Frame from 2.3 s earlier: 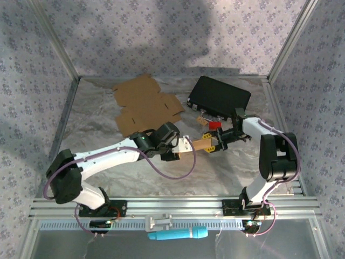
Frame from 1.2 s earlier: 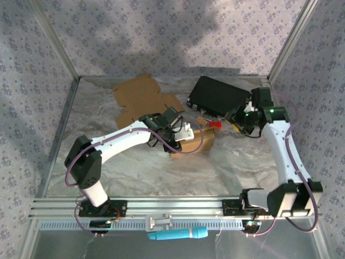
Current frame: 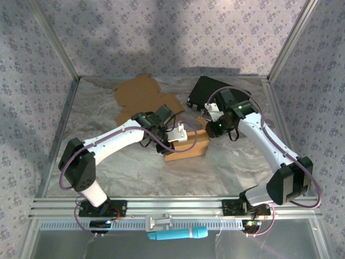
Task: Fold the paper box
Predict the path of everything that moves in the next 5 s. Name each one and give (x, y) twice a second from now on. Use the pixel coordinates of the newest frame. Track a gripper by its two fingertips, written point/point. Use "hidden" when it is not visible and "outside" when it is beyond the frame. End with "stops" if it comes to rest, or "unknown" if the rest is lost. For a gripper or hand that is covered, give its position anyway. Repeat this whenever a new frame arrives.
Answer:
robot's left gripper: (171, 143)/(172, 151) (171, 143)/(172, 151) (171, 143)/(173, 150) (170, 142)/(172, 149) (167, 136)/(172, 146) (155, 129)/(163, 134) (155, 134)/(161, 137) (156, 136)/(158, 137) (160, 136)/(160, 136) (162, 138)/(162, 138) (162, 141)/(162, 141)
robot's right gripper: (210, 133)/(215, 131) (210, 132)/(210, 132) (210, 133)/(210, 133) (209, 133)/(209, 133) (210, 135)/(210, 135) (208, 134)/(208, 134) stops

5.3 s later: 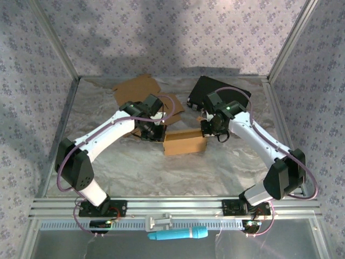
folded brown cardboard box: (185, 142) (185, 142) (186, 142) (186, 142) (186, 142) (188, 142) (199, 144) (212, 146) (215, 146) (219, 146) (228, 147)
robot's left gripper: (162, 141)/(162, 141) (163, 141)/(163, 141) (163, 141)/(163, 141) (159, 137)/(168, 135) (160, 137)/(167, 133) (164, 138)/(166, 137) (174, 141)/(174, 141) (182, 165)/(187, 165) (187, 144)/(193, 142) (200, 149)/(204, 147) (216, 148)/(220, 146)
robot's right gripper: (207, 134)/(208, 134) (207, 124)/(215, 131) (207, 130)/(211, 139) (207, 135)/(211, 143) (207, 136)/(211, 143) (208, 136)/(212, 143) (216, 141)/(220, 148) (232, 168)/(235, 174) (229, 145)/(234, 152) (232, 136)/(238, 143) (234, 135)/(240, 142)

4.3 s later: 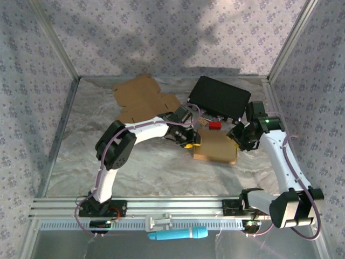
folded brown cardboard box: (216, 146) (225, 146) (234, 147) (239, 147) stops
brown die-cut cardboard box blank: (146, 107) (146, 107) (146, 107) (146, 113) (145, 128) (146, 136) (146, 136) (146, 134) (146, 128) (147, 123) (149, 120)
robot's left gripper: (194, 146)/(199, 145) (215, 147)/(219, 146) (194, 137)/(200, 134) (148, 122)/(152, 119) (143, 150)/(147, 147) (151, 141)/(156, 139) (137, 131)/(142, 129) (136, 138)/(141, 136) (136, 138)/(141, 137) (143, 126)/(152, 126) (155, 138)/(165, 147)
robot's right gripper: (230, 138)/(236, 144) (234, 135)/(240, 142) (229, 133)/(235, 139) (204, 123)/(211, 127) (198, 126)/(204, 129) (186, 143)/(192, 149) (183, 141)/(187, 147) (182, 137)/(184, 143) (183, 137)/(184, 138) (180, 123)/(180, 124) (184, 107)/(184, 107)

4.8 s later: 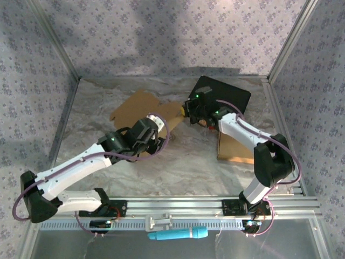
brown die-cut cardboard box blank: (147, 120) (153, 119) (160, 119) (166, 119) (164, 118) (164, 118) (163, 117) (162, 117) (159, 114) (166, 128) (169, 137)
robot's left gripper: (152, 134)/(162, 140) (153, 139)/(161, 148) (155, 137)/(155, 137) (159, 124)/(159, 124) (158, 124)/(158, 125) (158, 123)/(158, 124) (157, 123)/(158, 123) (157, 121)/(158, 122) (150, 103)/(163, 111) (106, 75)/(118, 70) (130, 99)/(136, 94)
robot's right gripper: (182, 109)/(182, 110) (187, 109)/(187, 110) (193, 97)/(195, 103) (187, 90)/(196, 106) (174, 98)/(179, 108) (175, 103)/(176, 106) (175, 103)/(177, 107) (177, 105)/(177, 106) (179, 104)/(179, 104) (190, 99)/(190, 99) (172, 105)/(172, 106)

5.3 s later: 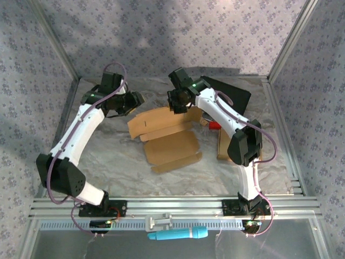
brown die-cut cardboard box blank: (167, 138) (168, 138) (170, 138) (174, 132) (177, 125) (174, 127) (171, 129) (172, 134) (174, 138) (176, 136) (177, 134)
robot's left gripper: (135, 108)/(142, 102) (142, 116)/(149, 110) (146, 113)/(153, 108) (123, 124)/(125, 121) (143, 126)/(144, 123) (150, 124)/(152, 120) (144, 128)/(149, 122) (129, 132)/(135, 127) (126, 136)/(129, 135) (137, 139)/(141, 138) (142, 140)/(147, 140)
robot's right gripper: (171, 107)/(171, 107) (171, 107)/(171, 108) (172, 107)/(172, 108) (188, 100)/(188, 100) (190, 96)/(190, 96) (190, 95)/(189, 95) (185, 98)/(184, 98) (173, 102)/(173, 102) (169, 108)/(169, 108) (166, 106)/(167, 107) (166, 106)/(166, 106)

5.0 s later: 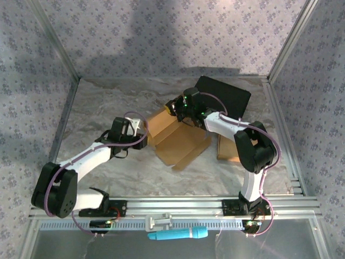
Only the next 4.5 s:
brown die-cut cardboard box blank: (177, 134) (177, 134) (177, 134) (176, 135) (175, 135) (174, 135) (174, 135) (175, 135) (171, 134) (165, 134)
robot's left gripper: (142, 140)/(147, 140) (143, 139)/(148, 140) (144, 139)/(150, 140) (144, 139)/(151, 140) (144, 139)/(150, 139) (143, 140)/(149, 139) (144, 136)/(147, 136) (144, 135)/(145, 135) (143, 133)/(144, 133) (140, 126)/(140, 126)
robot's right gripper: (166, 106)/(166, 106) (166, 107)/(166, 107) (166, 109)/(166, 109) (165, 111)/(165, 111) (163, 111)/(163, 111) (162, 112)/(163, 112) (163, 111)/(163, 112) (164, 111)/(164, 111) (165, 112)/(166, 115) (189, 96)/(194, 105)

